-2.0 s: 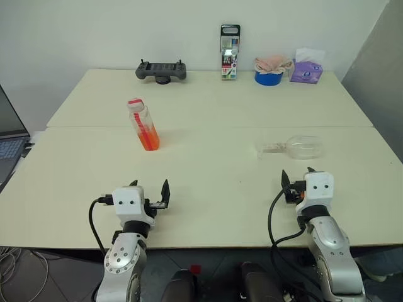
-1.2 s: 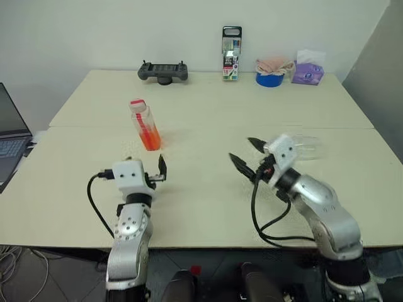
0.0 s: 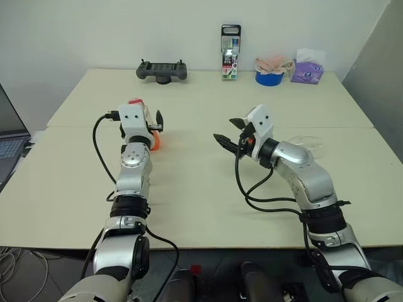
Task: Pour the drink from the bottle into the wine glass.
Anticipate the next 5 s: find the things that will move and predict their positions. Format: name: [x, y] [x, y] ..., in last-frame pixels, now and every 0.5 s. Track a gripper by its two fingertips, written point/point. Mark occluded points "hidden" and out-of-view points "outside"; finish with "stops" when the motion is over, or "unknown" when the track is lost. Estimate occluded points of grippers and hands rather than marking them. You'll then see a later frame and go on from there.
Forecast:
clear bottle of orange drink: [144, 126] [145, 126] [166, 125] [222, 167] [222, 167] [222, 168] [222, 171] [221, 172] [223, 174] [230, 182] [233, 182]
bottle cap with red stripe: [136, 104] [138, 103] [161, 102] [224, 143] [225, 143] [225, 145] [226, 149] [225, 150] [227, 152] [235, 160] [240, 161]
left gripper: [130, 112]/[158, 110] [135, 113]/[151, 111] [155, 110]/[175, 111] [217, 148]/[236, 163] [217, 148]/[236, 164] [217, 149]/[236, 164] [218, 152]/[237, 167] [217, 152]/[236, 167] [219, 154]/[238, 169] [231, 161]/[247, 180] [236, 162]/[250, 183]
right gripper: [213, 133]/[229, 120] [212, 137]/[227, 121] [232, 128]/[248, 110] [217, 150]/[229, 126] [215, 152]/[229, 135] [215, 150]/[227, 132] [216, 152]/[232, 130] [216, 155]/[227, 138] [217, 158]/[227, 142] [229, 169]/[232, 150] [234, 172]/[237, 150]

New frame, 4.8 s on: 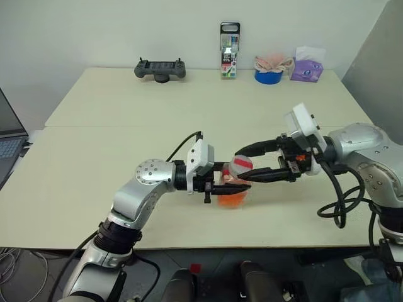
clear bottle of orange drink: [234, 185] [232, 177] [230, 169] [231, 166] [231, 167] [231, 167] [230, 163] stops
bottle cap with red stripe: [241, 165] [238, 156] [235, 148] [234, 144] [235, 145] [234, 144] [232, 140] stops
left gripper: [238, 165]/[251, 186] [234, 157]/[248, 177] [230, 150]/[245, 168] [229, 147]/[244, 164] [229, 148]/[245, 165] [228, 147]/[244, 164] [225, 145]/[242, 160] stops
right gripper: [237, 176]/[235, 154] [229, 165]/[239, 145] [222, 154]/[244, 136] [219, 148]/[247, 134] [220, 148]/[248, 132] [222, 148]/[247, 134] [226, 147]/[242, 139] [235, 143]/[247, 137] [220, 145]/[242, 132] [221, 143]/[239, 132] [221, 141]/[237, 132]

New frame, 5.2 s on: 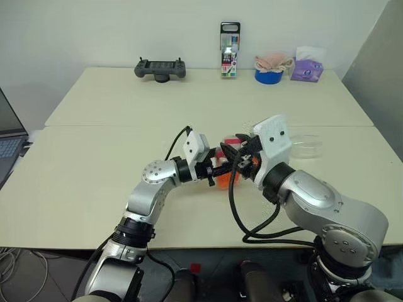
clear bottle of orange drink: [229, 165] [238, 170] [242, 171] [244, 164] [243, 163] [241, 161] [240, 160] stops
bottle cap with red stripe: [231, 143] [241, 148] [246, 149] [248, 142] [247, 141] [245, 139] [243, 138] stops
left gripper: [225, 147]/[241, 162] [238, 151]/[254, 170] [243, 152]/[258, 172] [243, 145]/[259, 164] [241, 144]/[257, 163] [238, 143]/[255, 161] [236, 142]/[253, 160] stops
right gripper: [220, 143]/[236, 134] [233, 154]/[238, 136] [239, 171]/[237, 138] [233, 150]/[245, 122] [227, 142]/[248, 121] [224, 141]/[246, 123] [224, 143]/[246, 125] [224, 146]/[246, 126] [222, 142]/[244, 124] [222, 137]/[245, 120] [225, 139]/[242, 127]

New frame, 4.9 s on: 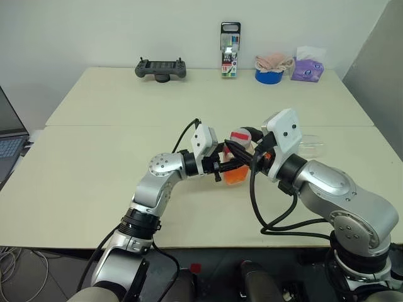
clear bottle of orange drink: [237, 160] [241, 157] [242, 156] [241, 156] [239, 157] [198, 145] [157, 133] [135, 131] [133, 132] [132, 133] [129, 135]
bottle cap with red stripe: [241, 137] [246, 134] [249, 133] [249, 134] [246, 137] hidden hidden hidden hidden hidden hidden
left gripper: [233, 143]/[249, 160] [236, 140]/[254, 157] [238, 139]/[257, 156] [238, 139]/[256, 157] [235, 140]/[253, 158] [190, 128]/[209, 139] [146, 117]/[165, 120] [122, 115]/[141, 115] [117, 124]/[144, 124] [118, 160]/[145, 162] [184, 167]/[203, 185]
right gripper: [224, 140]/[241, 128] [229, 138]/[246, 124] [232, 138]/[249, 123] [232, 142]/[246, 124] [227, 147]/[242, 122] [210, 152]/[227, 127] [193, 157]/[211, 131] [189, 148]/[210, 127] [195, 145]/[215, 124] [228, 148]/[249, 136] [260, 144]/[266, 148]

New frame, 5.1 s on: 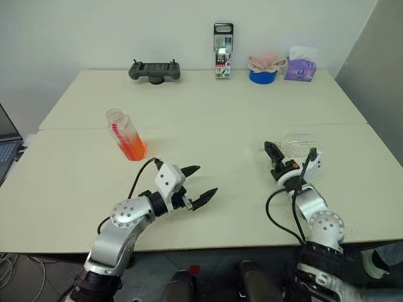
clear wine glass: [288, 146] [283, 145] [278, 124] [209, 131] [217, 137] [215, 137] [221, 137] stops
left gripper: [201, 167]/[218, 187] [204, 164]/[220, 187] [196, 160]/[213, 181] [169, 164]/[190, 183] [171, 163]/[191, 182] [166, 164]/[186, 181] [128, 152]/[156, 160] [103, 140]/[134, 142] [105, 130]/[136, 131] [116, 114]/[144, 113] [117, 115]/[144, 115]
right gripper: [265, 142]/[268, 150] [271, 131]/[270, 150] [258, 133]/[260, 142] [207, 146]/[215, 143] [210, 147]/[220, 147] [208, 161]/[221, 152] [228, 161]/[239, 149] [256, 127]/[266, 105] [246, 128]/[256, 95] [244, 131]/[253, 98] [243, 134]/[253, 102]

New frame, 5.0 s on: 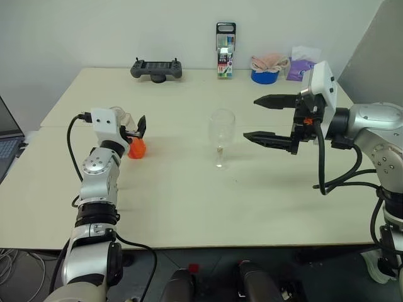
clear bottle of orange drink: [128, 133] [135, 132] [163, 113] [192, 94] [193, 90] [195, 83] [196, 82] [194, 82] [193, 81] [192, 80] [158, 77]
left gripper: [117, 115]/[144, 115] [125, 116]/[144, 116] [169, 97]/[175, 108] [214, 79]/[207, 100] [216, 78]/[206, 98] [217, 73]/[207, 93] [220, 75]/[208, 94] [218, 75]/[207, 94] [218, 74]/[206, 93] [216, 74]/[204, 93] [160, 63]/[173, 68]
right gripper: [243, 134]/[253, 102] [247, 135]/[261, 103] [253, 138]/[271, 109] [258, 142]/[281, 116] [258, 142]/[281, 117] [258, 143]/[281, 118] [258, 142]/[281, 118] [257, 142]/[280, 116] [255, 142]/[277, 116] [252, 142]/[273, 116] [234, 122]/[255, 90]

